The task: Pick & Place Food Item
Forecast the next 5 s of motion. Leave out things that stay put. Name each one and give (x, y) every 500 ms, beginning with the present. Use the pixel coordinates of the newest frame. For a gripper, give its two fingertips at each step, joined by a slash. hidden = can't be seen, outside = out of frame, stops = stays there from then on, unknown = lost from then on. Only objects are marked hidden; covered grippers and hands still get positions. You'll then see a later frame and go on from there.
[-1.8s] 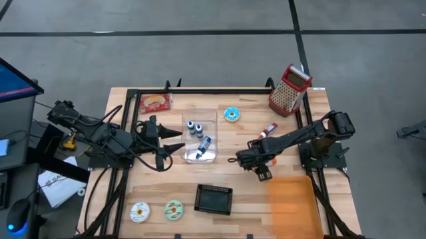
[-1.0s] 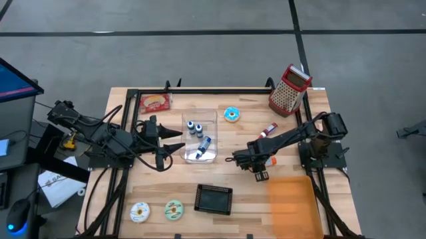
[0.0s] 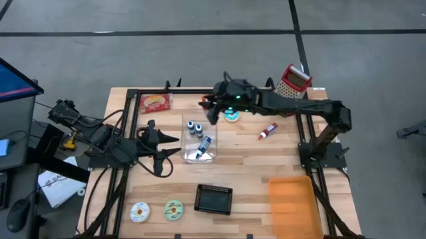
orange food coloring bottle: (205, 103) (207, 107) (211, 112) (211, 120) (210, 126) stops
robot's left gripper: (179, 140)/(181, 148) (177, 145)/(179, 153) (176, 143)/(178, 151) (181, 145)/(184, 152) (182, 148)/(185, 155) (182, 149)/(185, 156) (183, 149)/(186, 156) (185, 146)/(187, 154) stops
robot's right gripper: (199, 103)/(201, 100) (196, 105)/(198, 102) (208, 106)/(210, 104) (204, 116)/(207, 113) (205, 122)/(207, 119) (204, 123)/(210, 117) (211, 110)/(217, 105) (259, 126)/(265, 124) (274, 142)/(271, 134) (267, 141)/(263, 134) (265, 140)/(260, 134)

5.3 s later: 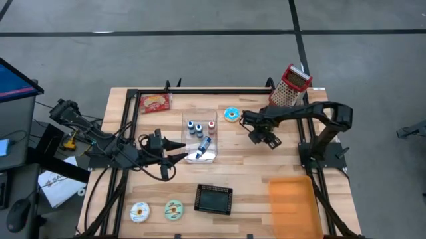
red food coloring bottle: hidden hidden hidden (193, 133) (197, 133) (203, 133) (208, 138) (210, 142) (211, 143) stops
robot's left gripper: (186, 145)/(188, 153) (186, 145)/(188, 153) (185, 145)/(188, 153) (184, 151)/(185, 160) (181, 155)/(182, 163) (179, 152)/(180, 160) (180, 150)/(181, 158) (180, 149)/(182, 157) (180, 149)/(182, 157) (177, 147)/(179, 155) (170, 154)/(171, 162)
robot's right gripper: (265, 140)/(260, 134) (260, 137)/(258, 134) (229, 130)/(229, 125) (193, 138)/(193, 133) (181, 131)/(181, 126) (194, 131)/(195, 127) (205, 132)/(207, 128) (207, 138)/(209, 133) (206, 139)/(210, 132) (206, 133)/(209, 126) (234, 111)/(234, 104)

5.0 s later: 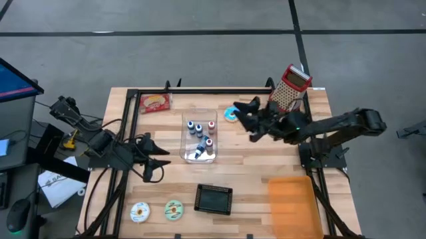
robot's left gripper: (170, 154)/(171, 162) (160, 179)/(160, 187) (175, 158)/(177, 164) (170, 151)/(171, 157) (168, 167)/(167, 173) (164, 177)/(165, 184) (161, 181)/(161, 189) (165, 193)/(166, 203) (170, 197)/(172, 207) stops
robot's right gripper: (234, 111)/(234, 104) (247, 118)/(246, 110) (250, 122)/(251, 116) (256, 121)/(257, 115) (256, 122)/(257, 117) (256, 126)/(256, 121) (256, 126)/(256, 121) (257, 127)/(256, 122) (257, 129)/(257, 124) stops

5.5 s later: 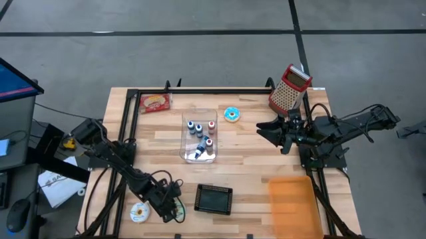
green frosted donut: (175, 210) (178, 206) (200, 192) (213, 197) (223, 200) (224, 198) stops
robot's left gripper: (174, 203)/(175, 208) (177, 198)/(179, 202) (199, 184)/(200, 187) (219, 187)/(219, 191) (222, 190)/(222, 195) (223, 189)/(223, 194) (224, 190)/(224, 195) (224, 189)/(224, 197) (221, 190)/(222, 198) (221, 186)/(221, 195) (169, 195)/(168, 205)
robot's right gripper: (257, 131)/(257, 125) (257, 131)/(257, 126) (257, 133)/(257, 127) (258, 137)/(257, 131) (258, 141)/(257, 134) (258, 141)/(257, 134) (259, 144)/(258, 137) stops

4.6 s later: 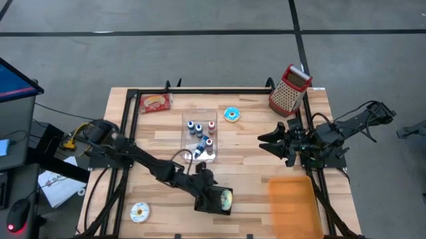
white frosted donut: (140, 212) (140, 212) (140, 212) (140, 212) (140, 212) (140, 212) (148, 208) (168, 191) (187, 177) (203, 183) (208, 193)
robot's left gripper: (217, 185)/(218, 193) (156, 199)/(156, 208) (138, 200)/(137, 213) (139, 198)/(139, 209) (140, 201)/(139, 212) (139, 202)/(139, 209) (149, 199)/(148, 204) (168, 182)/(167, 187) (187, 168)/(185, 173) (204, 174)/(202, 179) (211, 187)/(208, 191)
robot's right gripper: (260, 145)/(258, 138) (261, 142)/(259, 135) (261, 134)/(260, 128) (260, 132)/(260, 125) (255, 135)/(256, 129) (256, 135)/(256, 128) (256, 134)/(257, 128) (257, 131)/(258, 125) (257, 128)/(258, 122) (257, 124)/(258, 118) (256, 124)/(258, 118)

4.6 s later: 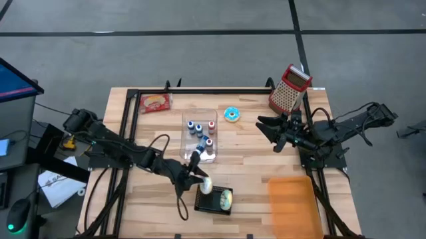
white frosted donut: (206, 185) (209, 195) (212, 199) (214, 200) stops
robot's left gripper: (208, 177)/(205, 181) (211, 189)/(208, 193) (215, 195)/(212, 198) (217, 195)/(214, 198) (216, 196)/(213, 199) (219, 192)/(215, 197) (219, 192)/(214, 198) (220, 191)/(214, 198) (222, 171)/(219, 180) (212, 135)/(214, 146) (190, 129)/(193, 139)
robot's right gripper: (256, 123)/(258, 118) (256, 124)/(258, 118) (256, 124)/(258, 118) (256, 124)/(258, 118) (256, 125)/(258, 119) (256, 125)/(258, 119) (256, 125)/(258, 119) (256, 126)/(258, 120) (256, 126)/(258, 120) (243, 131)/(246, 126) (239, 136)/(239, 129)

